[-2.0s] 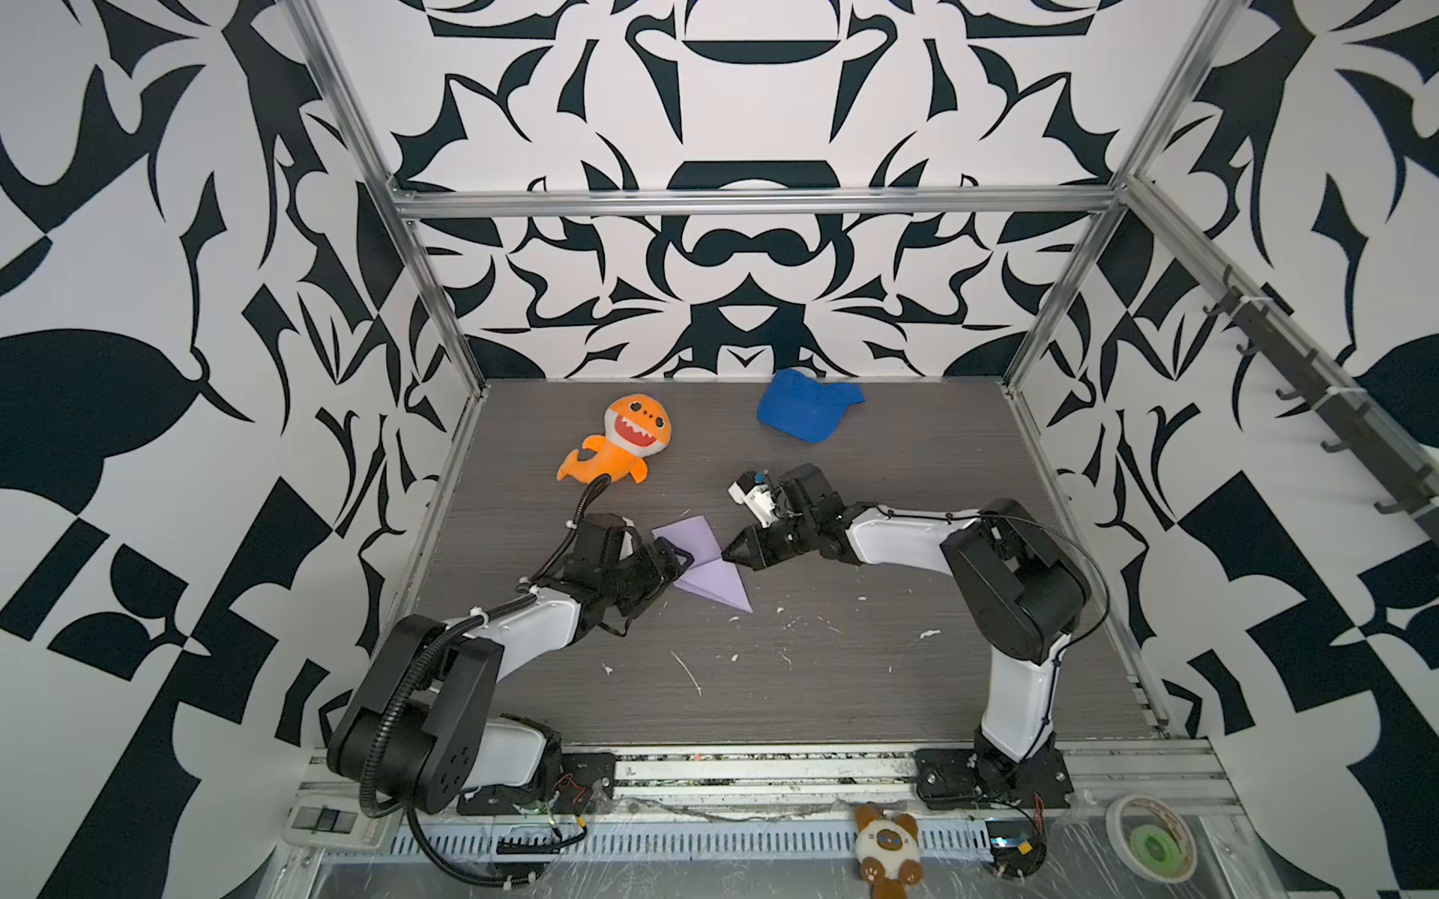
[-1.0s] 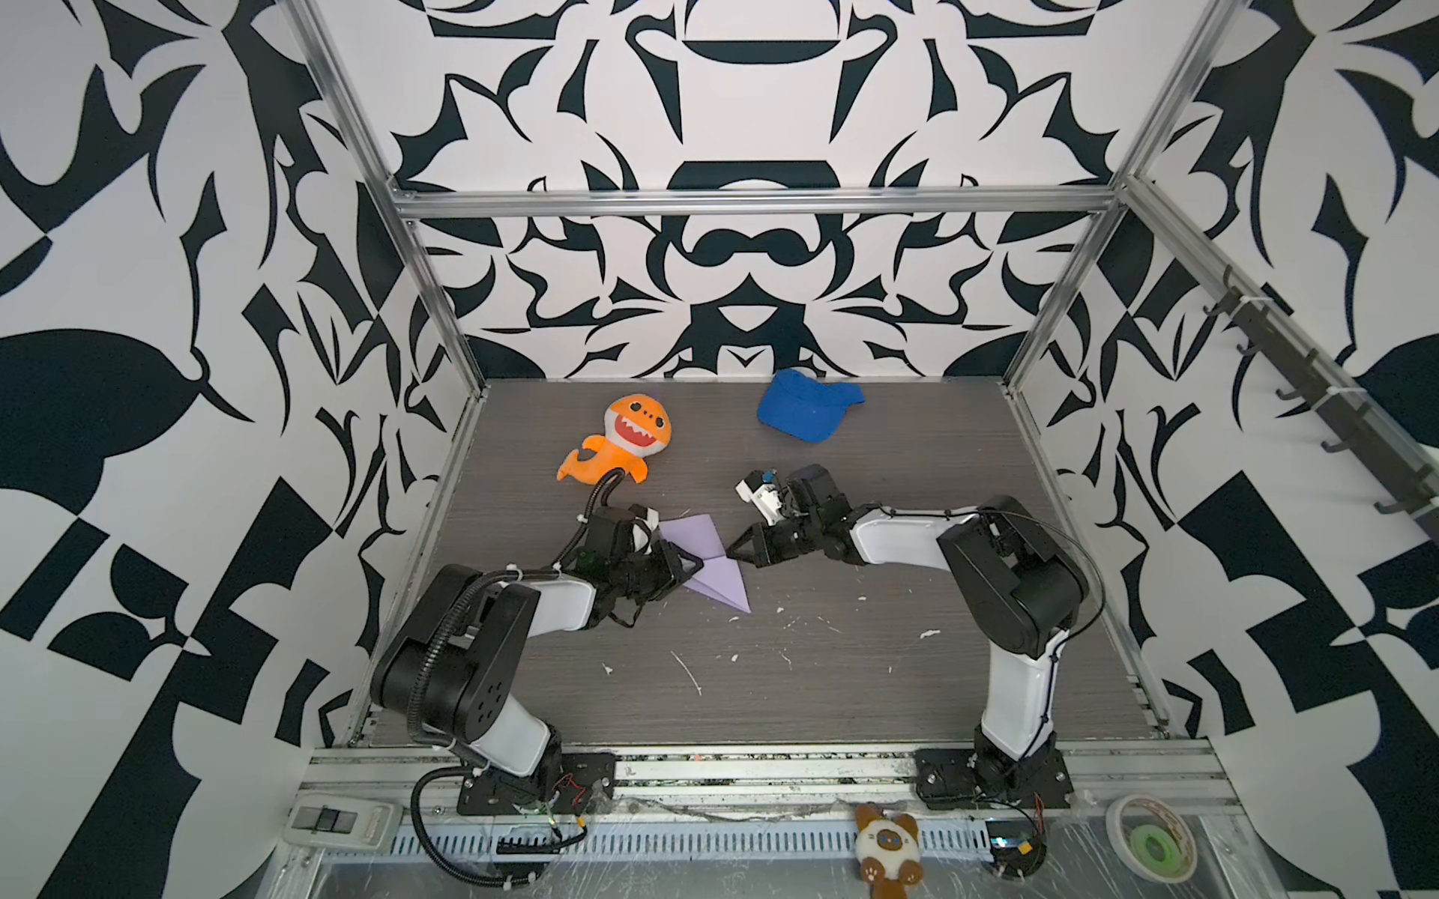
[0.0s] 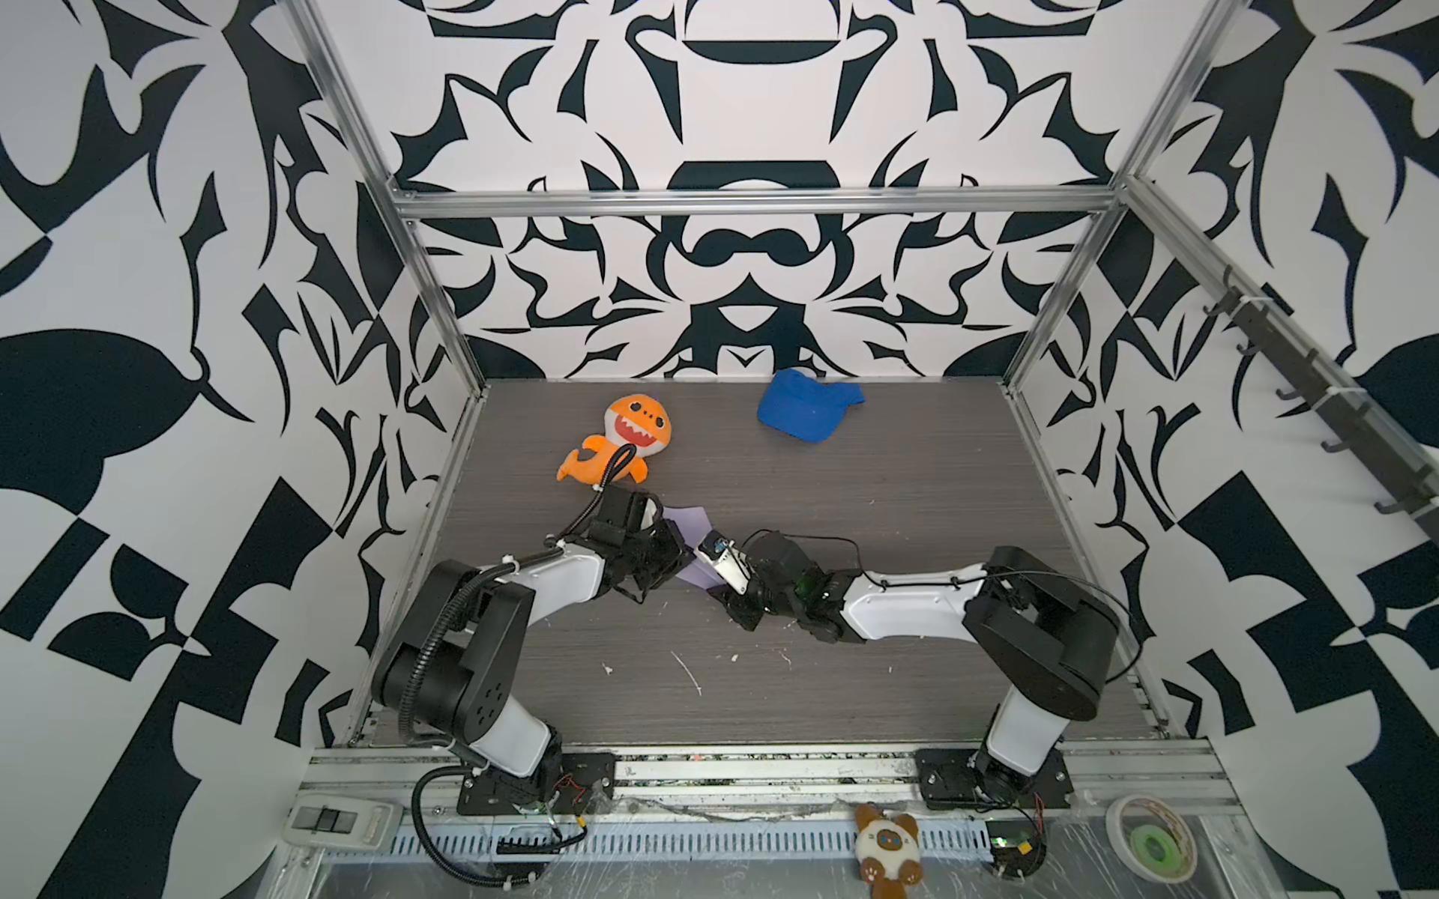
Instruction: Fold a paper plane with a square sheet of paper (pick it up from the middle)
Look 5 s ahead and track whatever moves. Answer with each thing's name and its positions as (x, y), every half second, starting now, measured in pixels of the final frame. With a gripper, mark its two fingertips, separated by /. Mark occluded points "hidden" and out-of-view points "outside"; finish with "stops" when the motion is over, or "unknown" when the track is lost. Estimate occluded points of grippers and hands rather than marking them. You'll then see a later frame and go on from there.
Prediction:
purple folded paper: (695, 553) (695, 553) (692, 560) (690, 564) (690, 564) (690, 564) (690, 564) (690, 564) (670, 578) stops
robot's left gripper: (694, 555)/(695, 554) (694, 558)/(695, 557) (682, 571)/(693, 558) (661, 552)/(681, 527) (669, 572)/(689, 540) (686, 566)/(695, 551) (689, 563)/(691, 559) (689, 565)/(691, 561) (651, 553)/(666, 529) (640, 578)/(651, 560) (654, 587)/(658, 581)
robot's right gripper: (710, 590)/(720, 574) (707, 586)/(714, 573) (719, 582)/(720, 581) (717, 583)/(717, 583) (717, 582)/(717, 582) (714, 584)/(715, 583) (715, 587)/(720, 578) (720, 589)/(723, 583) (718, 592)/(718, 592) (698, 586)/(698, 586) (690, 592)/(690, 592)

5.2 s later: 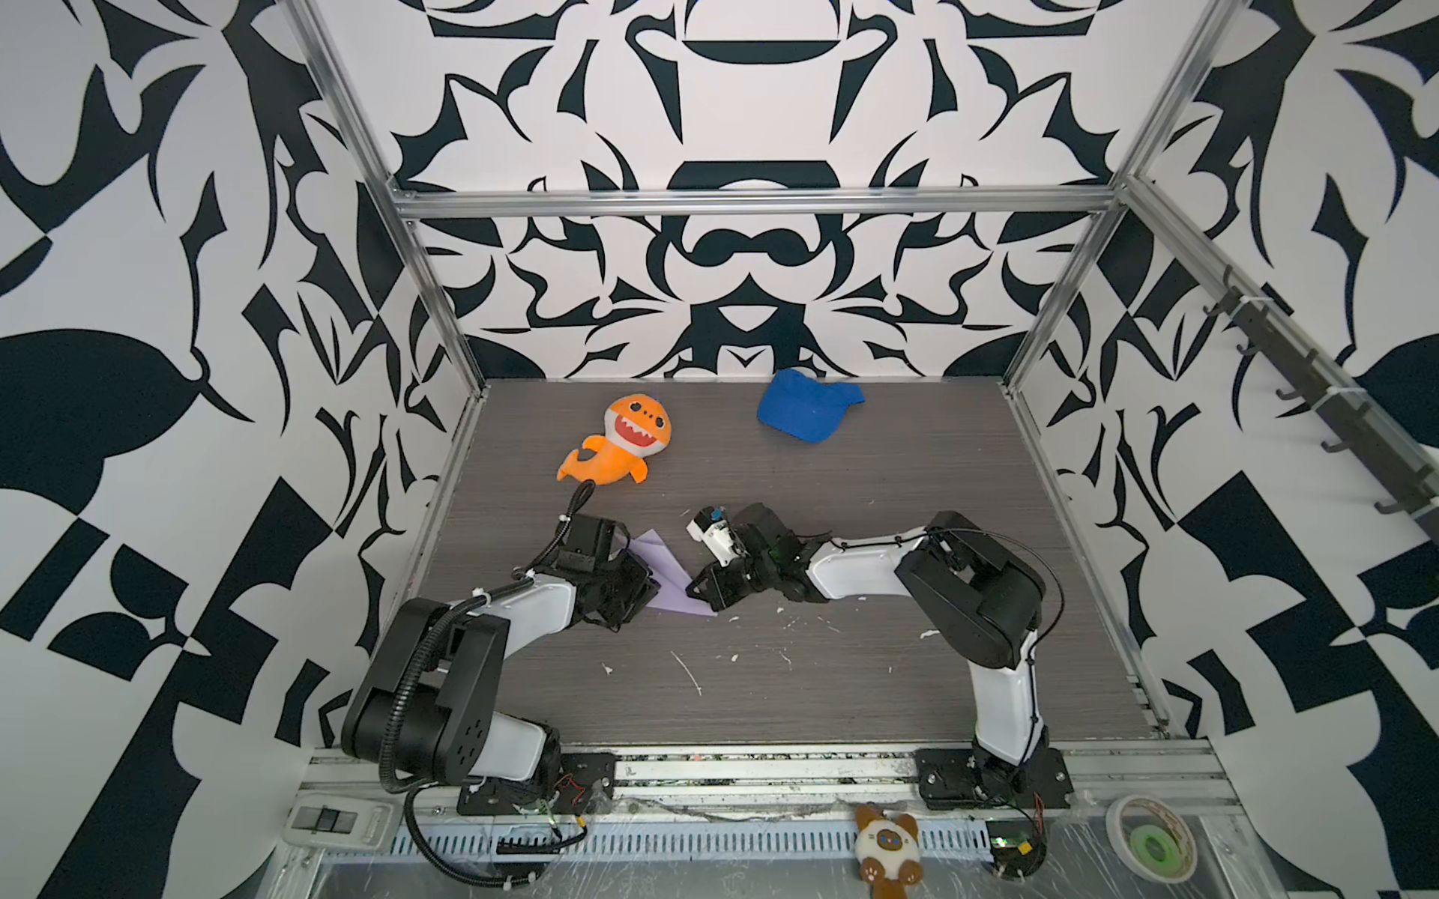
robot's left gripper: (656, 590)/(659, 585) (657, 588)/(660, 584) (657, 579)/(662, 572) (672, 570)/(676, 564) (672, 571)/(675, 566) (671, 571)/(675, 566) (673, 571)/(676, 567) (670, 574)/(672, 571) (673, 571)/(676, 568) (675, 570)/(678, 566) (667, 556)/(671, 551)

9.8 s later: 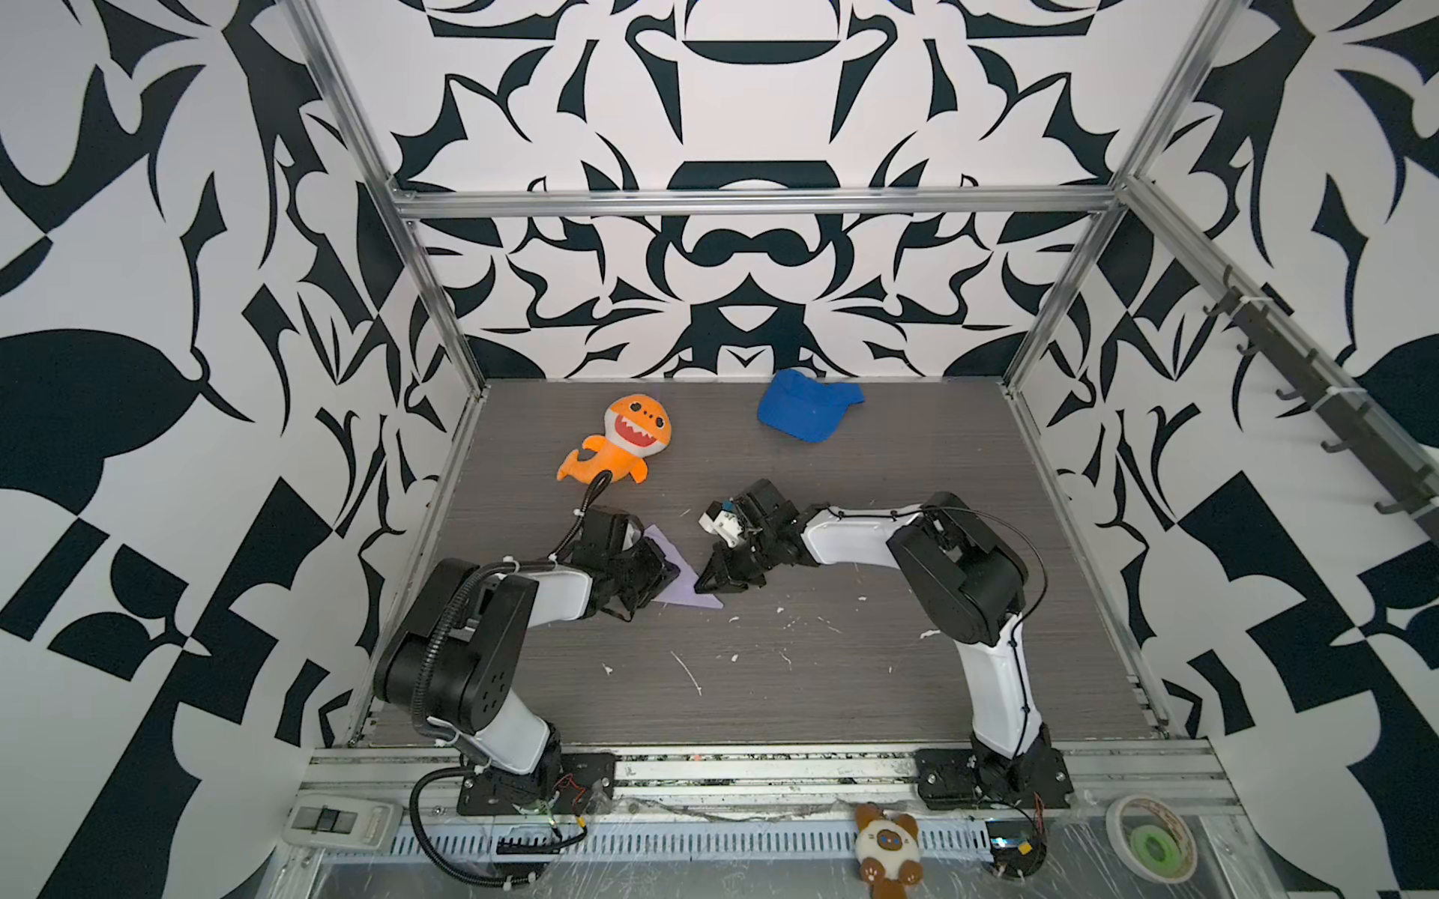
robot's left gripper: (675, 572)/(677, 570) (675, 572)/(677, 570) (675, 572)/(677, 570) (674, 573)/(676, 570) (688, 568)/(691, 565) (690, 583)/(692, 582) (674, 578)/(678, 577) (642, 572)/(649, 570) (624, 559)/(629, 557) (609, 554)/(613, 552) (607, 536)/(615, 533)

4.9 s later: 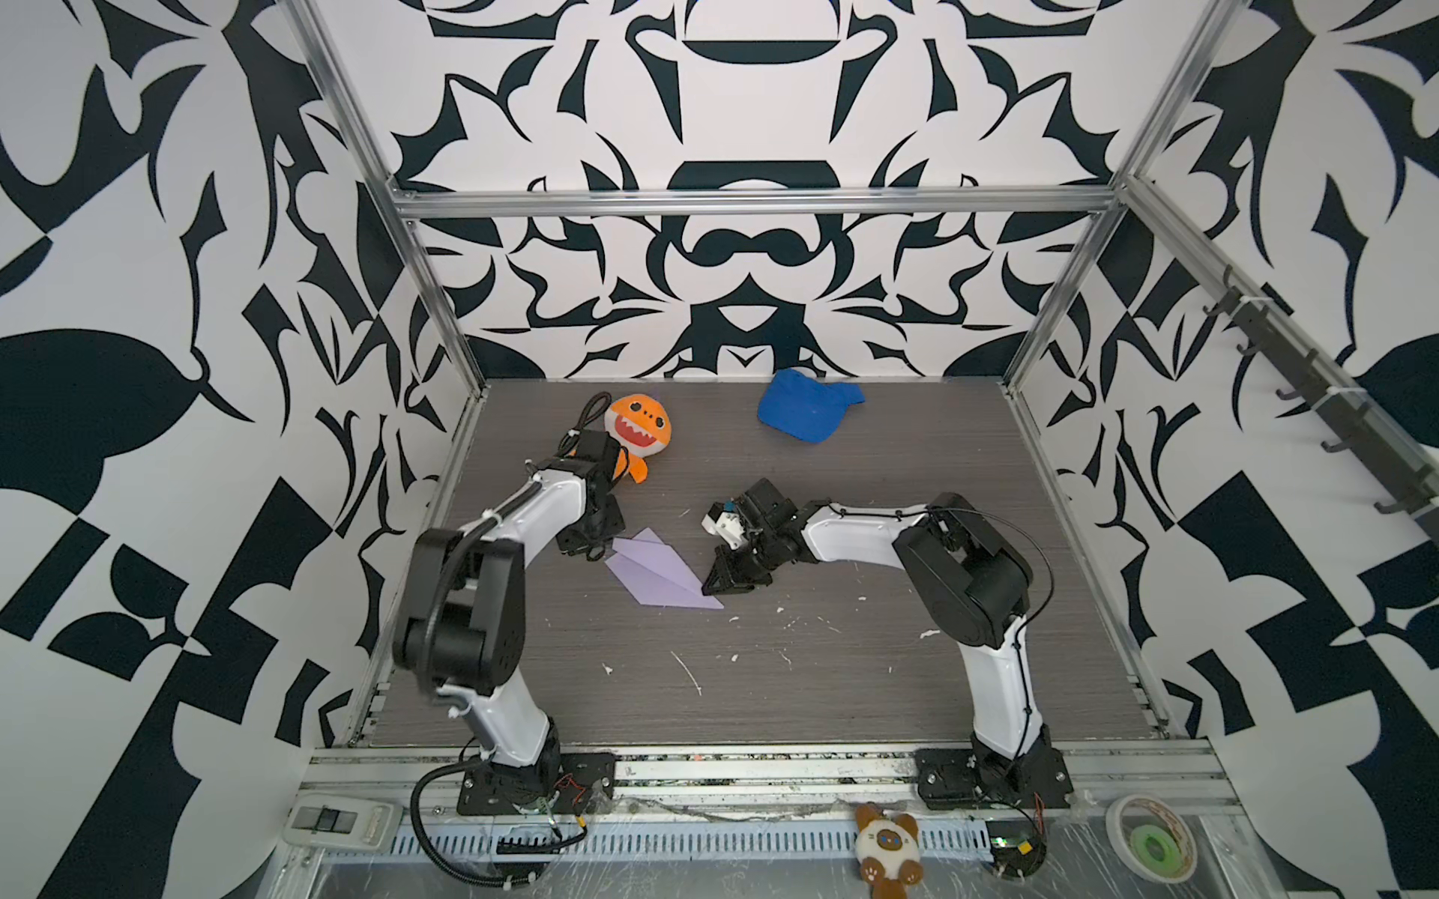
robot's left gripper: (591, 542)/(599, 540) (670, 572)/(674, 571) (671, 579)/(673, 579) (640, 565)/(642, 565) (594, 549)/(597, 548) (641, 546)/(643, 545) (652, 569)/(652, 568) stops
robot's right gripper: (707, 592)/(708, 592) (708, 593)/(708, 593) (708, 593)/(708, 593) (708, 593)/(708, 593) (707, 593)/(707, 593) (707, 593)/(707, 593) (705, 591)/(705, 591) (683, 572)/(683, 572) (677, 580)/(677, 580) (678, 584)/(678, 584) (700, 599)/(700, 599)

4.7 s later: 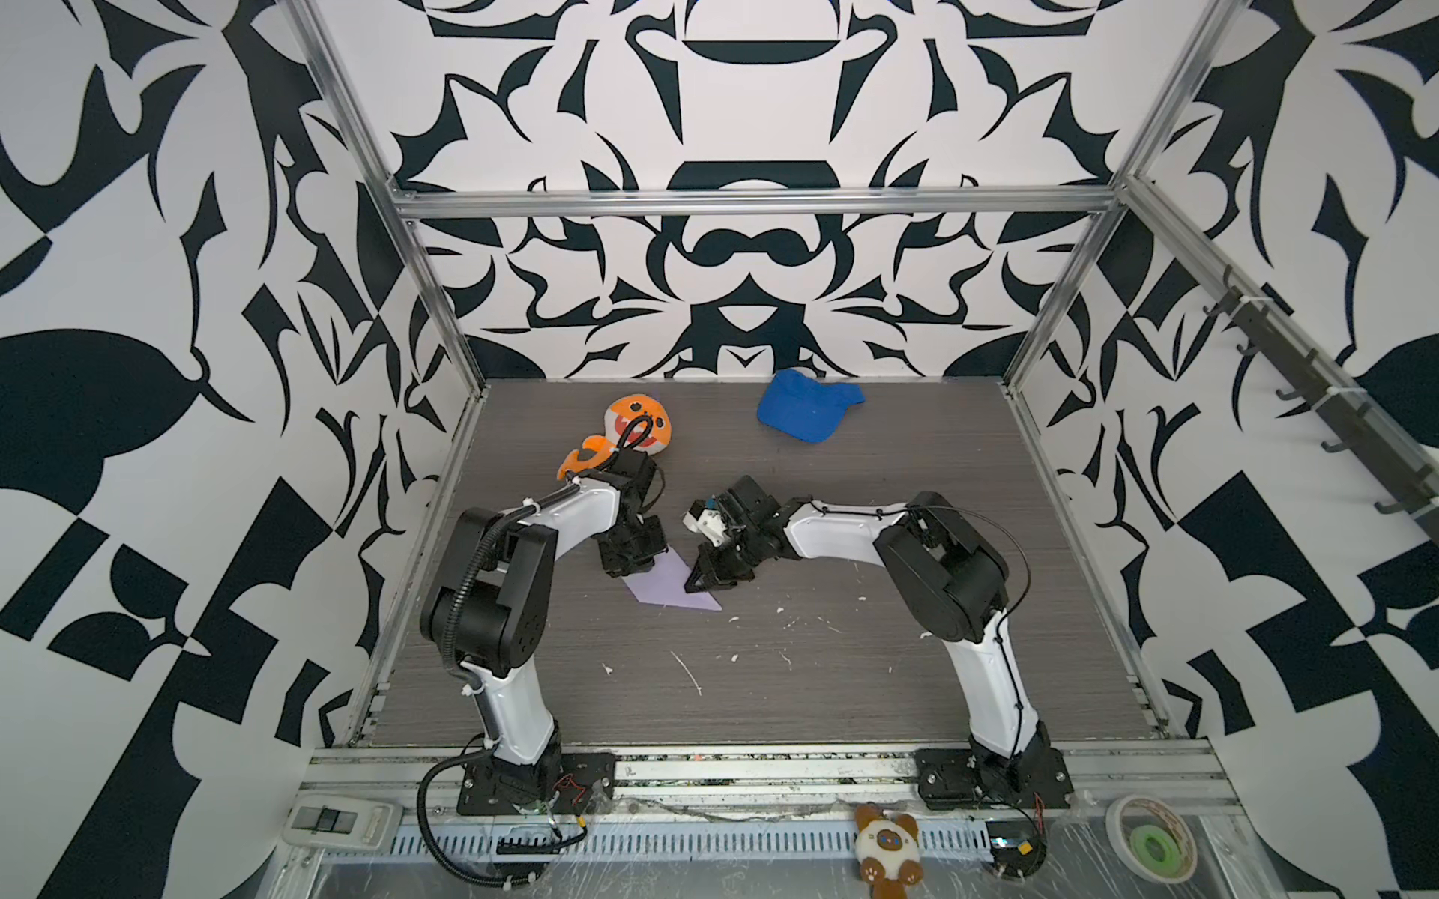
robot's left gripper: (646, 567)/(647, 567) (643, 567)/(643, 566) (641, 566)/(642, 566) (637, 551)/(650, 547) (650, 575)/(672, 554) (657, 563)/(674, 545) (664, 549)/(670, 545) (639, 510)/(643, 509) (642, 514)/(646, 515) (685, 531)/(692, 535) (697, 542)/(716, 547)
robot's right gripper: (686, 591)/(686, 591) (707, 601)/(707, 601) (722, 606)/(722, 606) (728, 592)/(729, 592) (714, 571)/(731, 567) (713, 564)/(732, 560) (730, 549)/(751, 544) (755, 531)/(801, 523) (801, 526)/(851, 523) (817, 534)/(866, 536) (821, 533)/(868, 538)

